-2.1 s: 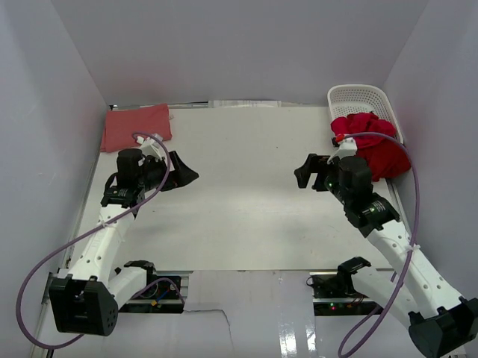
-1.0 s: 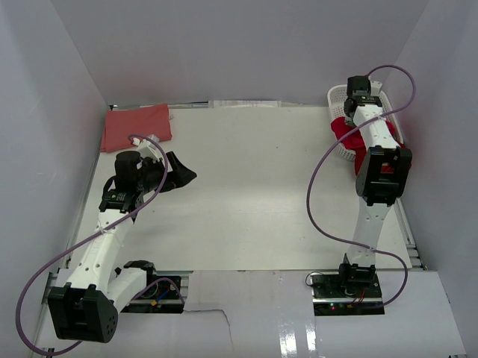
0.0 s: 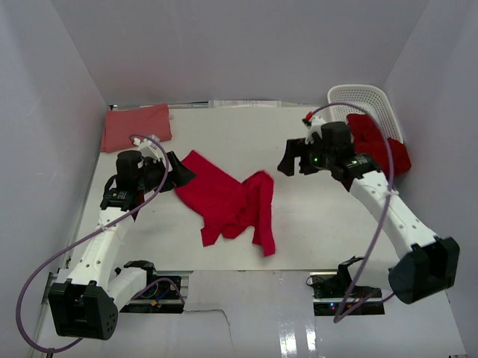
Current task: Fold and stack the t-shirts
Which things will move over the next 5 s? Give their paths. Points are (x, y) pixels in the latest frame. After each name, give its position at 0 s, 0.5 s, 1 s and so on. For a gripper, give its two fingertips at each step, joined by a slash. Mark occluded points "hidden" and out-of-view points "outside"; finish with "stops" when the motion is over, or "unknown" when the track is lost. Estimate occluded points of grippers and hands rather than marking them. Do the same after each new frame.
bright red t-shirt: (226, 203) (217, 210) (213, 214) (213, 213) (213, 213) (212, 212) (217, 205) (233, 186) (241, 180) (263, 164) (276, 171)
robot's left gripper: (177, 179)/(195, 174) (179, 182)/(197, 177) (161, 185)/(181, 175) (145, 190)/(161, 174) (145, 190)/(161, 174) (145, 190)/(161, 174) (143, 188)/(159, 172) (143, 187)/(159, 172) (167, 190)/(185, 180) (184, 190)/(203, 188) (218, 183)/(236, 190)
robot's right gripper: (279, 166)/(298, 162) (262, 215)/(281, 206) (224, 242)/(239, 228) (204, 263)/(214, 253) (204, 260)/(214, 253) (210, 253)/(211, 252) (204, 208)/(204, 208) (292, 165)/(292, 165) (289, 135)/(289, 135) (302, 85)/(302, 85) (296, 96)/(296, 96)

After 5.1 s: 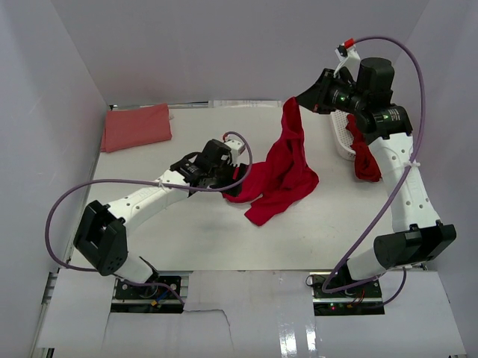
bright red t-shirt: (279, 172) (279, 172) (278, 173) (247, 177) (242, 184) (257, 189) stops
robot's left gripper: (222, 182)/(240, 190) (236, 191)/(249, 201) (248, 184)/(248, 184) (194, 134)/(194, 134) (178, 145)/(178, 145) (197, 167)/(197, 167) (200, 143)/(202, 142) (188, 137)/(192, 135) (186, 145)/(190, 144) stops
robot's right gripper: (295, 98)/(295, 98) (295, 99)/(295, 99) (294, 107)/(294, 107) (297, 125)/(297, 125) (311, 119)/(311, 119) (303, 137)/(303, 137) (300, 130)/(310, 135) (301, 143)/(312, 147) (301, 150)/(310, 153) (306, 140)/(317, 144) (306, 144)/(315, 147)

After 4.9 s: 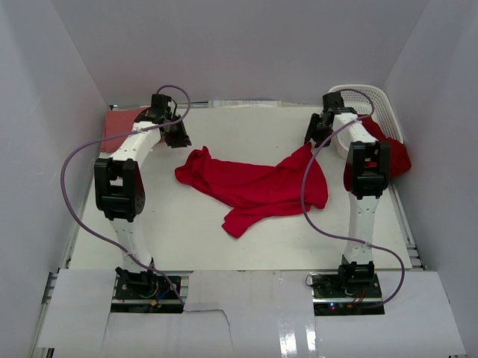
bright red t-shirt: (258, 186) (258, 186) (258, 186) (260, 184) (260, 183) (260, 183) (260, 183) (260, 183) (247, 162) (233, 156) (236, 160)
robot's left gripper: (187, 145)/(191, 144) (187, 145)/(191, 144) (187, 146)/(191, 145) (193, 159)/(197, 158) (190, 177)/(197, 176) (192, 178)/(199, 176) (190, 173)/(198, 171) (194, 175)/(194, 175) (180, 122)/(180, 122) (164, 135)/(164, 135) (171, 134)/(171, 134)
robot's right gripper: (306, 143)/(315, 146) (309, 146)/(310, 146) (309, 145)/(309, 145) (310, 130)/(311, 130) (309, 131)/(310, 131) (308, 131)/(309, 131) (307, 134)/(307, 134) (305, 136)/(306, 136) (305, 112)/(305, 112) (314, 108)/(314, 108) (312, 125)/(312, 125)

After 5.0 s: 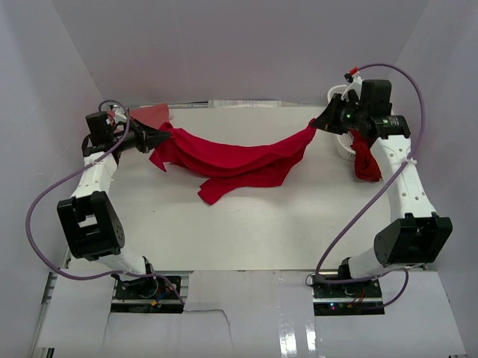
bright red t-shirt: (236, 160) (231, 152) (218, 148) (232, 155) (230, 182) (228, 194) (228, 194) (227, 193) (223, 181) (232, 158) (247, 170)
robot's left gripper: (170, 134)/(170, 134) (164, 106)/(164, 106) (140, 57)/(140, 57) (158, 121)/(158, 121) (161, 182)/(161, 182) (159, 200)/(162, 197) (156, 201)/(159, 197) (159, 210)/(159, 210) (164, 148)/(164, 148) (119, 108)/(119, 108) (124, 129)/(124, 129)
robot's right gripper: (313, 124)/(313, 124) (303, 103)/(303, 103) (311, 108)/(311, 108) (316, 120)/(316, 120) (307, 168)/(307, 168) (300, 177)/(300, 177) (299, 175)/(299, 175) (299, 174)/(299, 174) (290, 124)/(290, 124) (330, 109)/(330, 109) (346, 135)/(346, 135)

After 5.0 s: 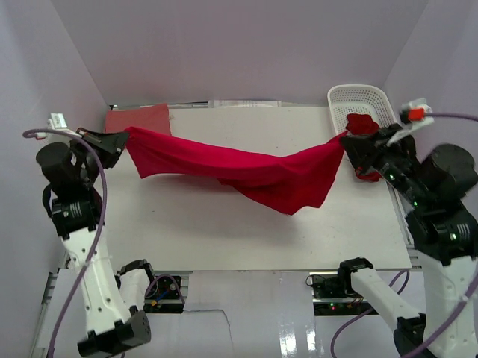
bright red t-shirt: (246, 168) (255, 188) (238, 208) (251, 141) (249, 129) (240, 175) (238, 202) (238, 203) (237, 201) (239, 171) (242, 125)
robot's left gripper: (127, 131)/(127, 131) (97, 113)/(97, 113) (125, 147)/(125, 147) (165, 106)/(165, 106) (169, 106)/(169, 106) (178, 186)/(178, 186) (180, 234)/(180, 234) (160, 231)/(160, 231) (151, 226)/(151, 226) (150, 181)/(150, 181) (126, 75)/(126, 75)
robot's right gripper: (342, 135)/(342, 135) (441, 147)/(441, 147) (335, 104)/(335, 104) (334, 63)/(334, 63) (323, 97)/(323, 97) (293, 195)/(293, 195) (314, 236)/(314, 236) (324, 235)/(324, 235) (315, 219)/(315, 219) (308, 174)/(308, 174) (344, 62)/(344, 62)

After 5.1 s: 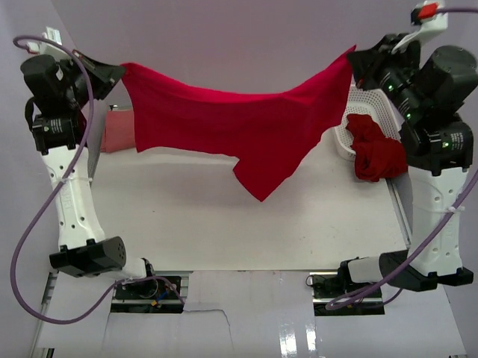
bright red t-shirt: (243, 120) (248, 129) (265, 172) (251, 204) (257, 131) (254, 90) (253, 135) (252, 170) stops
robot's left gripper: (125, 68)/(125, 68) (145, 81)/(145, 81) (96, 103)/(96, 103) (126, 94)/(126, 94) (166, 77)/(166, 77) (170, 72)/(170, 72) (177, 181)/(177, 181) (172, 209)/(172, 209) (167, 217)/(167, 217) (161, 211)/(161, 211) (162, 208)/(162, 208)
robot's right gripper: (349, 52)/(349, 52) (341, 76)/(341, 76) (469, 149)/(469, 149) (386, 75)/(386, 75) (338, 43)/(338, 43) (344, 64)/(344, 64) (312, 187)/(312, 187) (314, 225)/(314, 225) (317, 226)/(317, 226) (320, 217)/(320, 217) (322, 205)/(322, 205)

